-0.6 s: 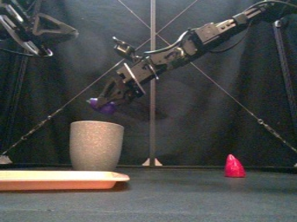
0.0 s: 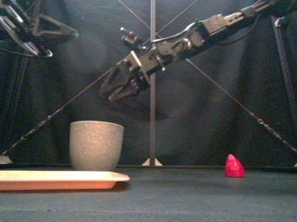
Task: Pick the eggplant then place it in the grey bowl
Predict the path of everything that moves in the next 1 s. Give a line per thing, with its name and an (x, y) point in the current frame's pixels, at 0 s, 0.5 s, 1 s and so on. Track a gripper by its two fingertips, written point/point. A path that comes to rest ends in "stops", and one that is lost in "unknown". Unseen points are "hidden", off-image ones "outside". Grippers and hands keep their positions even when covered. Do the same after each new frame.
right gripper: (110, 99)/(101, 95) (155, 31)/(159, 10) (209, 29)/(225, 5)

